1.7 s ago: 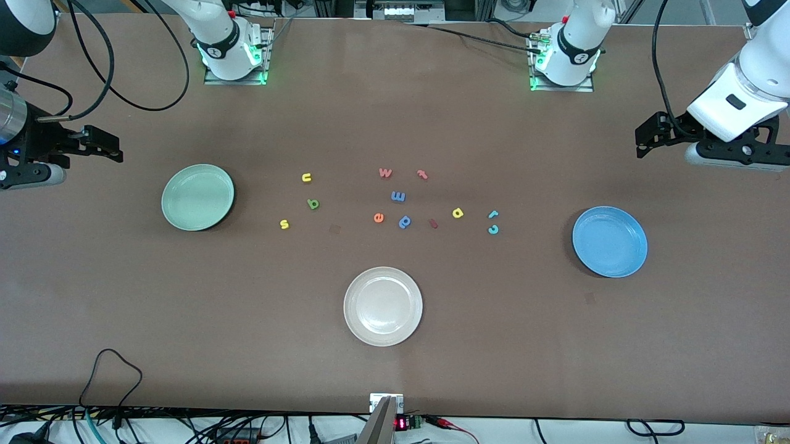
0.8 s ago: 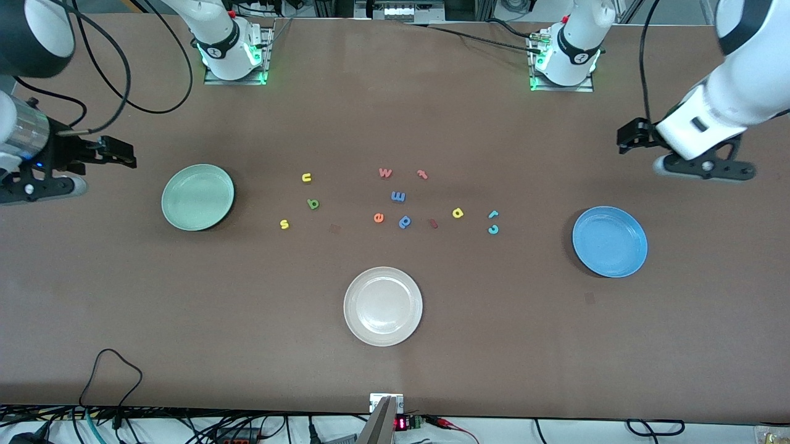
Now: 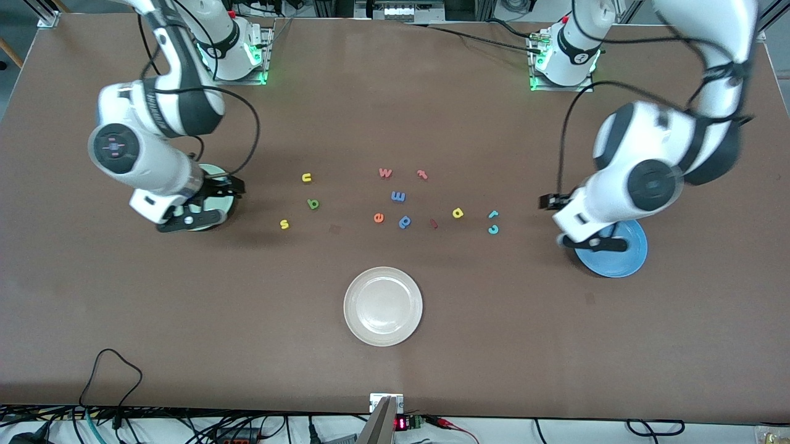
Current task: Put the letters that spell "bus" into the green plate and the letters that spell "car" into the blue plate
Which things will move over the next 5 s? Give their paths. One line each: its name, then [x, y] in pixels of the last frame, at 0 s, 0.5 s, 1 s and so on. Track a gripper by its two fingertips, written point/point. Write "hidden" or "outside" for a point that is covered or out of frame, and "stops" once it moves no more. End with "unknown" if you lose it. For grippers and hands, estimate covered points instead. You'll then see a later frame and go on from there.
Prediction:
teal letter c: [494, 229] hidden hidden hidden hidden hidden hidden hidden hidden hidden [599, 237]
robot's left gripper: [547, 207]/[586, 209] [484, 237]/[517, 234] [483, 238]/[504, 236] [482, 231]/[500, 229] [481, 230]/[498, 228] [490, 231]/[499, 230] [557, 235]/[567, 235] [596, 239]/[609, 239] [535, 228]/[556, 235] [468, 220]/[484, 234] [458, 209]/[471, 224]
robot's right gripper: [201, 202]/[237, 195] [235, 221]/[269, 215] [259, 225]/[291, 216] [274, 229]/[296, 221] [278, 229]/[293, 223] [276, 230]/[291, 225] [278, 230]/[287, 227] [277, 231]/[284, 229] [219, 221]/[227, 219] [183, 209]/[198, 206] [200, 208]/[232, 201]

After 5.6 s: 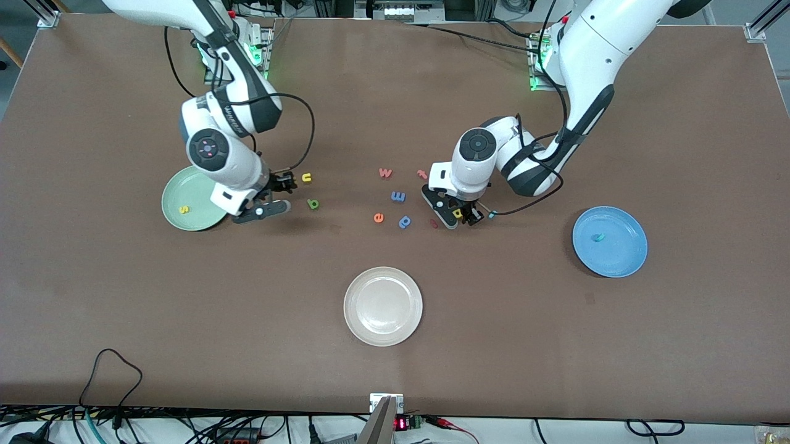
green letter b: [314, 203] [314, 203] [314, 203] hidden hidden hidden hidden [205, 216] stops
yellow letter a: [458, 212] hidden hidden hidden hidden [583, 234] hidden [584, 234] stops
robot's left gripper: [452, 206]/[465, 221] [449, 206]/[459, 218] [464, 212]/[470, 219] [545, 211]/[554, 217] [605, 224]/[615, 229] [597, 227]/[613, 236] [581, 222]/[613, 240] [511, 212]/[541, 227] [480, 205]/[497, 216] [487, 210]/[501, 220] [490, 211]/[498, 217]
robot's right gripper: [264, 197]/[289, 190] [291, 207]/[311, 198] [301, 207]/[319, 198] [304, 209]/[318, 202] [305, 209]/[317, 203] [307, 208]/[315, 204] [261, 215]/[270, 211] [200, 212]/[210, 210] [196, 213]/[223, 206] [254, 199]/[284, 191] [292, 184]/[308, 179]

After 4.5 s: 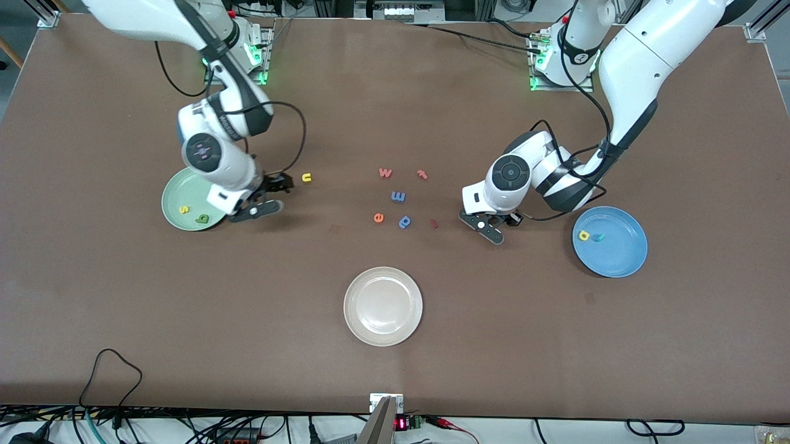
yellow letter u: [306, 178] hidden [306, 178] [306, 178] [306, 178] [306, 178] hidden hidden hidden [235, 198] [193, 203]
robot's left gripper: [487, 210]/[501, 220] [490, 211]/[498, 217] [496, 214]/[501, 217] [573, 231]/[579, 234] [598, 228]/[616, 239] [594, 218]/[627, 238] [648, 197]/[693, 210] [683, 184]/[734, 193] [678, 189]/[727, 192] [684, 181]/[735, 182] [669, 149]/[721, 151]
robot's right gripper: [254, 199]/[284, 191] [292, 184]/[308, 179] [297, 179]/[312, 175] [301, 177]/[316, 173] [298, 178]/[313, 175] [298, 178]/[313, 175] [299, 179]/[313, 176] [301, 179]/[309, 178] [296, 185]/[304, 183] [225, 202]/[234, 200] [184, 204]/[199, 200]

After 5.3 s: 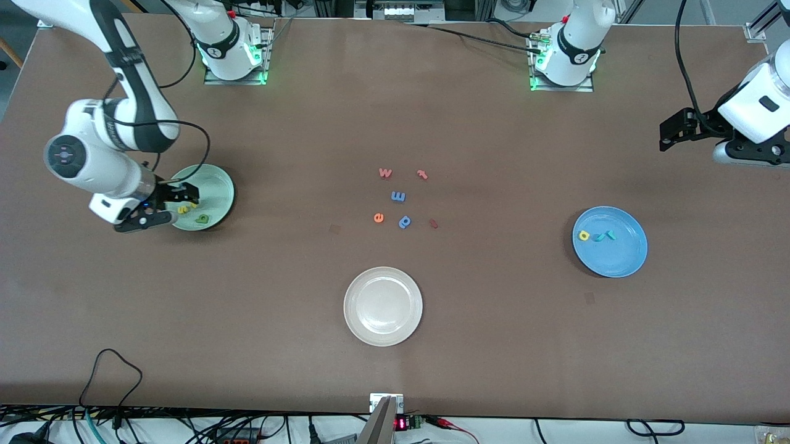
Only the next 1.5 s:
robot's left gripper: [662, 147]/[714, 151] [657, 149]/[708, 153] [650, 155]/[702, 162] [653, 163]/[706, 170]
robot's right gripper: [166, 207]/[195, 201] [100, 190]/[144, 181] [65, 166]/[114, 158] [79, 157]/[129, 150]

